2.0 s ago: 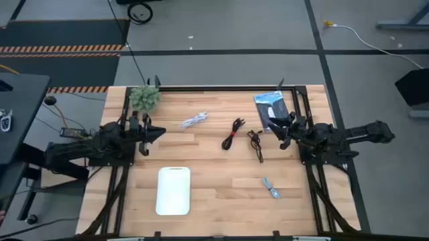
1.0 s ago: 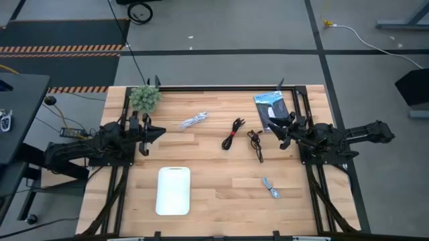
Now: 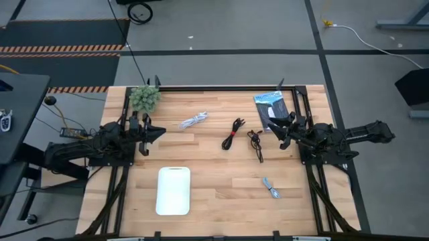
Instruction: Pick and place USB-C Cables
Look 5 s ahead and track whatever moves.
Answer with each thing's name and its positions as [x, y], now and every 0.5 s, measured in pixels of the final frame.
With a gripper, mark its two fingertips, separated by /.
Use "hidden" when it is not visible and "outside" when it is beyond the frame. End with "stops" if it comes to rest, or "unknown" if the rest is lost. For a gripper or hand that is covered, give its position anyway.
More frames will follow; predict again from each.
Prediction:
white bundled cable: [194, 120] [194, 120] [194, 120] [194, 120] [194, 120] [194, 120] [194, 120] [194, 120] [194, 120] [191, 124] [190, 131]
robot's left gripper: [166, 129]/[166, 131] [166, 129]/[166, 131] [166, 129]/[166, 131] [165, 128]/[165, 129] [165, 119]/[165, 120] [180, 121]/[181, 122] [191, 115]/[195, 120] [195, 111]/[200, 117] [197, 114]/[201, 120] [193, 120]/[196, 126] [192, 122]/[193, 125]

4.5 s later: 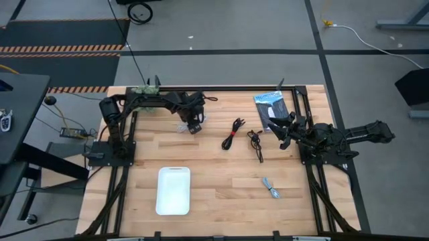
white bundled cable: [191, 124] [190, 132] [189, 140] [188, 148] [182, 179] [171, 191] [172, 192] [172, 191] hidden [172, 191] [172, 191]
robot's left gripper: [192, 120]/[196, 126] [192, 122]/[193, 125] [190, 123]/[192, 127] [192, 145]/[195, 148] [183, 178]/[187, 180] [169, 191]/[174, 192] [170, 189]/[175, 190] [167, 186]/[177, 189] [191, 174]/[199, 178] [217, 154]/[224, 158] [225, 138]/[232, 143]

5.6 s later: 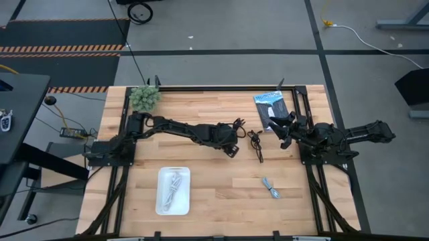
black cable with red tie: [233, 134] [233, 135] [235, 136] [215, 157] [196, 178] [183, 189] [176, 192] [168, 192] [166, 191] [164, 193] [164, 193]
robot's left gripper: [223, 140]/[231, 146] [224, 145]/[227, 147] [226, 146]/[227, 147] [214, 167]/[215, 168] [189, 194]/[190, 195] [176, 204]/[177, 205] [168, 209]/[169, 210] [162, 207]/[164, 207] [161, 205]/[163, 206] [167, 202]/[173, 204] [185, 187]/[191, 190]

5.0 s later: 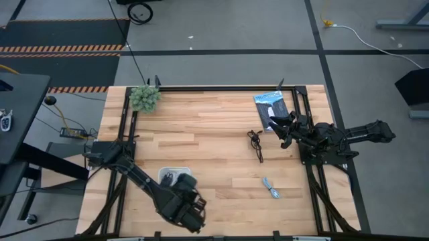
black knotted cable: [256, 145] [256, 145] [256, 145] [256, 145] [256, 145] [256, 145] [256, 145] [256, 145] [256, 145] [256, 145] [249, 150]
robot's left gripper: [185, 187]/[191, 190] [222, 170]/[224, 176] [230, 154]/[230, 160] [238, 148]/[237, 153] [219, 164]/[218, 166] [208, 157]/[208, 159] [199, 153]/[198, 154] [186, 152]/[185, 154] [175, 160]/[174, 162] [166, 166]/[166, 168] [168, 173]/[166, 177]
robot's right gripper: [269, 122]/[270, 117] [269, 122]/[270, 117] [269, 122]/[270, 117] [269, 122]/[270, 117] [262, 131]/[262, 127] [248, 136]/[250, 132] [245, 137]/[250, 133] [249, 140]/[255, 135] [249, 142]/[259, 136] [250, 144]/[259, 139] [250, 145]/[254, 143]

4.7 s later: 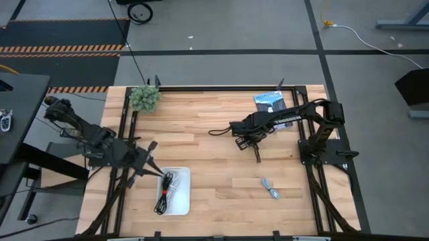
black knotted cable: [255, 145] [245, 153] [212, 171] [186, 187] [182, 190] stops
robot's left gripper: [164, 174]/[163, 176] [170, 172]/[166, 180] [171, 172]/[167, 181] [170, 172]/[166, 181] [156, 176]/[150, 184] [151, 178]/[144, 187] [151, 178]/[144, 186] [152, 176]/[146, 184] stops
robot's right gripper: [250, 142]/[255, 139] [239, 149]/[243, 146] [208, 167]/[211, 163] [183, 184]/[186, 178] [169, 189]/[172, 183] [176, 193]/[181, 186] [192, 186]/[199, 177] [253, 191]/[261, 184] [265, 197]/[272, 192] [267, 193]/[274, 188] [270, 193]/[272, 191]

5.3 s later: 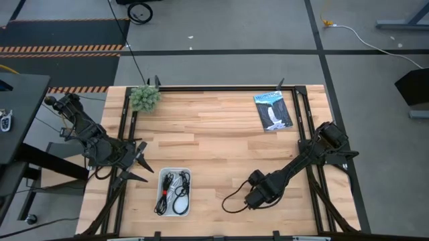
light blue bundled cable: hidden [228, 187] [204, 179] [189, 183] [171, 191] [172, 187] stops
robot's left gripper: [154, 173]/[148, 182] [154, 173]/[148, 182] [154, 173]/[148, 182] [154, 172]/[149, 181] [155, 173]/[149, 181] [155, 173]/[150, 182] [155, 173]/[150, 181] [155, 173]/[150, 181] [160, 161]/[156, 171] [169, 150]/[168, 159] [172, 135]/[171, 139]
robot's right gripper: [264, 194]/[266, 192] [226, 192]/[227, 190] [203, 182]/[204, 180] [185, 187]/[186, 185] [170, 194]/[172, 191] [186, 179]/[191, 172] [228, 157]/[235, 151] [250, 144]/[255, 140] [258, 141]/[260, 139] [264, 135]/[264, 135] [262, 128]/[262, 128]

